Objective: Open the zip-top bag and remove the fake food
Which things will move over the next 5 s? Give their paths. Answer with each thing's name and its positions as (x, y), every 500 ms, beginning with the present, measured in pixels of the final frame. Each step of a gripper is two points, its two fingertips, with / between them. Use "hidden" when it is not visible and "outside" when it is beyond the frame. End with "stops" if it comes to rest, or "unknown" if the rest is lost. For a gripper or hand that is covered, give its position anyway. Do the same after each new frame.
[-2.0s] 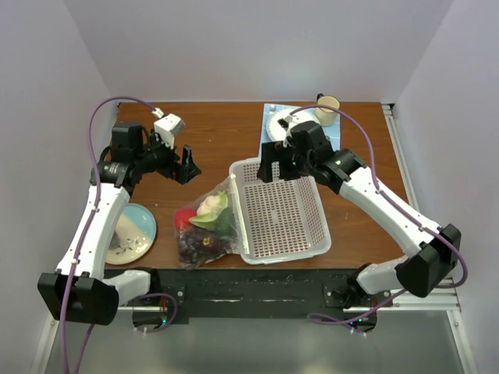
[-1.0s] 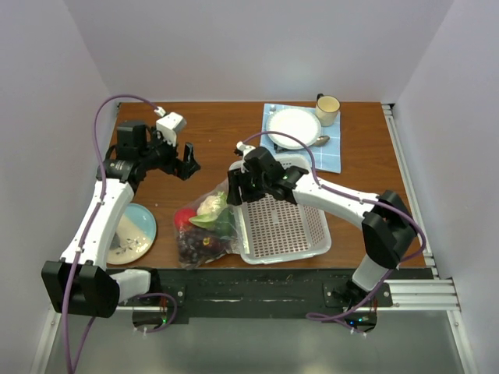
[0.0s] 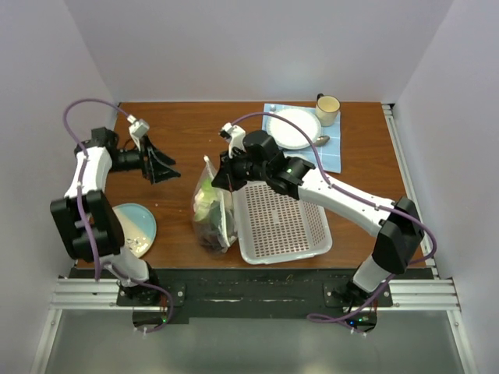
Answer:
clear zip-top bag: (214, 210) (206, 215) (202, 214) (203, 206) (194, 185) (193, 187) (202, 204) stops
toy cauliflower: (205, 199) (194, 207) (187, 207) (190, 197) (184, 180) (187, 182) (198, 199) stops
green toy avocado: (216, 220) (211, 224) (208, 223) (210, 216) (212, 195) (211, 199) (218, 221) stops
red toy fruit: hidden (186, 222) (181, 219) (184, 205) (169, 187) (166, 183) (180, 195) stops
purple toy grapes: (211, 238) (209, 242) (205, 238) (204, 229) (192, 203) (189, 202) (200, 219) stops
robot's left gripper: (175, 161)/(180, 172) (178, 162)/(183, 176) (183, 165)/(187, 181) (186, 171)/(187, 173) (180, 158)/(180, 158) (179, 157)/(179, 157) (193, 168)/(193, 168) stops
robot's right gripper: (213, 183)/(213, 183) (199, 189)/(199, 189) (191, 188)/(191, 188) (194, 180)/(194, 180) (201, 170)/(207, 166) (192, 161)/(206, 141) (179, 177)/(188, 156) (185, 172)/(189, 164) (188, 169)/(193, 160) (198, 150)/(206, 139) (192, 164)/(200, 149)

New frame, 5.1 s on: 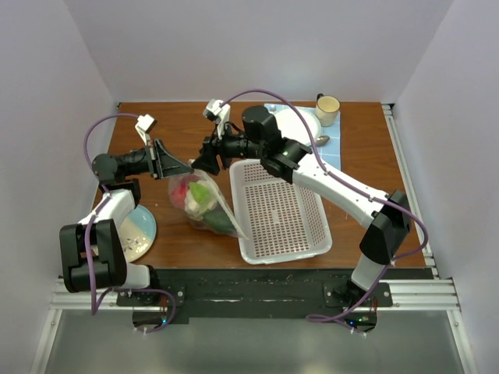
clear zip-top bag: (203, 202) (202, 202) (201, 200) (198, 196) (191, 183) (193, 187) (197, 195) stops
toy cauliflower: (200, 199) (200, 198) (198, 196) (194, 191) (190, 181) (192, 187) (195, 193) stops
green toy avocado: (218, 220) (216, 220) (212, 219) (207, 216) (202, 205) (204, 209) (208, 214) stops
red toy fruit: (180, 194) (180, 193) (181, 190) (180, 183) (173, 170) (174, 177) (176, 184) stops
purple toy grapes: (200, 218) (200, 218) (198, 216) (194, 210) (187, 197) (189, 201) (192, 206) stops
robot's left gripper: (193, 169)/(193, 169) (193, 169)/(193, 169) (193, 167)/(193, 167) (192, 160)/(192, 160) (184, 148)/(184, 148) (188, 161)/(188, 161) (190, 170)/(190, 170) (190, 166)/(190, 166) stops
robot's right gripper: (192, 165)/(199, 153) (193, 162)/(196, 157) (194, 163)/(195, 161) (204, 178)/(205, 177) (220, 220)/(221, 219) (214, 226)/(228, 206) (224, 183)/(241, 167) (222, 201)/(236, 186) (216, 209)/(228, 194) (223, 207)/(235, 193) (221, 212)/(232, 198)

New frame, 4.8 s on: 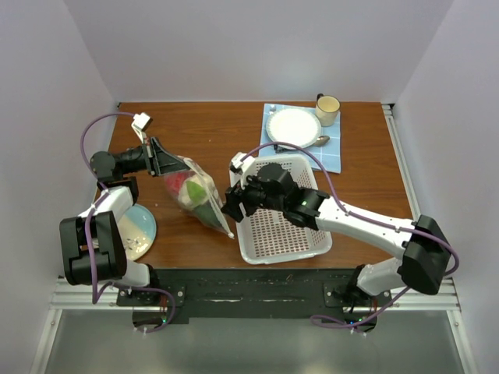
clear zip-top bag: (196, 195) (196, 195) (195, 193) (186, 183) (183, 178) (196, 181) (195, 187) (200, 199) (200, 200) (199, 201) (184, 185)
toy cauliflower: (195, 192) (195, 192) (193, 190) (182, 181) (180, 173) (193, 169) (195, 174) (198, 193) (198, 196) (197, 196) (185, 178)
green toy avocado: (207, 214) (207, 214) (204, 213) (192, 204) (181, 195) (187, 190) (189, 198) (198, 212) (200, 214) (198, 215) (177, 201)
red toy fruit: (177, 182) (177, 182) (177, 182) hidden hidden hidden hidden hidden hidden hidden (172, 166)
purple toy grapes: (192, 206) (192, 206) (192, 206) (193, 203) (195, 202) (203, 206) (203, 212) (218, 222) (220, 223) (220, 223) (197, 200)
robot's left gripper: (190, 165)/(190, 165) (190, 165)/(190, 165) (190, 166)/(190, 166) (188, 160)/(185, 162) (157, 165)/(161, 169) (148, 166)/(154, 171) (151, 119)/(157, 131) (143, 105)/(168, 112) (156, 155)/(178, 167) (165, 184)/(179, 193) (162, 155)/(162, 155)
robot's right gripper: (221, 210)/(233, 196) (219, 212)/(230, 199) (217, 210)/(223, 202) (206, 182)/(206, 182) (193, 166)/(193, 166) (197, 178)/(197, 178) (200, 184)/(200, 184) (207, 189)/(207, 189) stops

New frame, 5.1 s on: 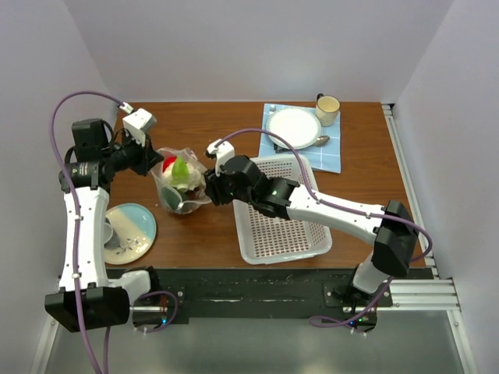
clear zip-top bag: (181, 181) (182, 202) (190, 199) (189, 199) (181, 200) (180, 202) (178, 203) (182, 203) (201, 206) (202, 211) (163, 202)
toy cauliflower: (182, 174) (188, 193) (196, 195) (195, 197) hidden (187, 203) (185, 201) (190, 203) (207, 206) (205, 206) (161, 193)
green toy avocado: (172, 198) (172, 213) (174, 216) (183, 218) (181, 219) (180, 222) (178, 223) (181, 222) (194, 223) (196, 229) (164, 220)
red toy fruit: (172, 166) (194, 174) (201, 176) (192, 172) (184, 170) (181, 172) (183, 172) (189, 176) (208, 190) (218, 196) hidden
purple toy grapes: (192, 195) (184, 213) hidden hidden (165, 204) (162, 202) (160, 201) (165, 204) (182, 209) (185, 214) (148, 203)
robot's left gripper: (163, 156)/(163, 156) (177, 182)/(177, 182) (188, 182)/(188, 182) (188, 185)/(188, 185) (186, 189)/(187, 190) (145, 138)/(160, 145) (169, 179)/(180, 184) (171, 182)/(178, 186) (179, 186)/(184, 188) (168, 178)/(173, 180) (117, 151)/(123, 153)
robot's right gripper: (206, 191)/(215, 185) (186, 204)/(199, 191) (167, 231)/(183, 212) (190, 210)/(210, 192) (181, 206)/(201, 189) (189, 217)/(208, 201) (185, 213)/(204, 198) (201, 209)/(203, 207) (220, 213)/(226, 208) (206, 219)/(213, 213) (160, 199)/(167, 192)

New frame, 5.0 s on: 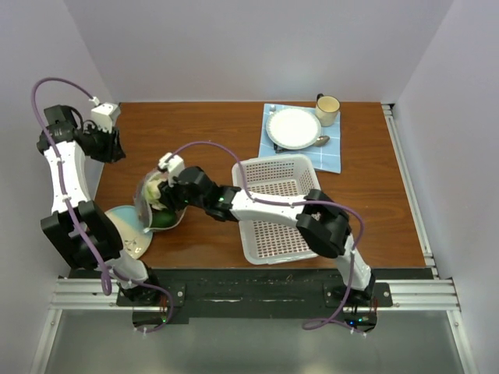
clear zip-top bag: (160, 201) (183, 213) (184, 213) (190, 216) (191, 210) (192, 209) (192, 209) (192, 209) (191, 210) (187, 215) (188, 216)
toy cauliflower: (157, 192) (196, 214) (198, 214) (216, 216) (253, 212) (264, 220) hidden (274, 212) (278, 209) stops
green toy avocado: (162, 219) (192, 241) (200, 240) (211, 239) (218, 226) (223, 219) (223, 218) (222, 218) (225, 226) (238, 258) (249, 271)
red toy fruit: hidden (184, 184) (186, 186) (193, 194) (187, 192) (183, 193) stops
purple toy grapes: (145, 203) (166, 214) (170, 218) (174, 219) (173, 217) (173, 217) (173, 217) (173, 217) (173, 218) stops
white perforated basket: (283, 210) (283, 210) (283, 210) (283, 210) (283, 210) (283, 210) (285, 209) (295, 208) stops
robot's left gripper: (119, 153)/(125, 155) (174, 192)/(178, 194) (173, 197)/(174, 197) (171, 199)/(172, 199) (168, 198)/(168, 198) stops
robot's right gripper: (162, 200)/(170, 192) (200, 223)/(209, 217) (200, 220)/(209, 213) (225, 219)/(234, 212) (265, 201)/(280, 196) (223, 191)/(245, 170) (217, 209)/(225, 202) (226, 199)/(236, 191) (210, 221)/(224, 203) (218, 243)/(233, 223) (225, 245)/(238, 222)

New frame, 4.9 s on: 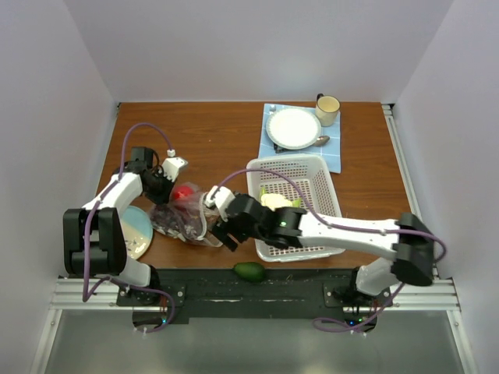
clear zip-top bag: (188, 216) (189, 216) (189, 216) (189, 216) (189, 216) (189, 216) (189, 216) (188, 216) (182, 217) (179, 218) (177, 219)
green toy avocado: (249, 271) (246, 273) (246, 273) (246, 273) hidden hidden hidden (307, 189) stops
robot's right gripper: (221, 238)/(235, 217) (236, 273)/(242, 249) (237, 284)/(239, 257) (240, 281)/(241, 259) (236, 265)/(238, 251) (258, 179)/(270, 169) (266, 189)/(293, 175) (228, 207)/(234, 202) (197, 233)/(215, 214) (178, 240)/(194, 222) (180, 251)/(194, 234)

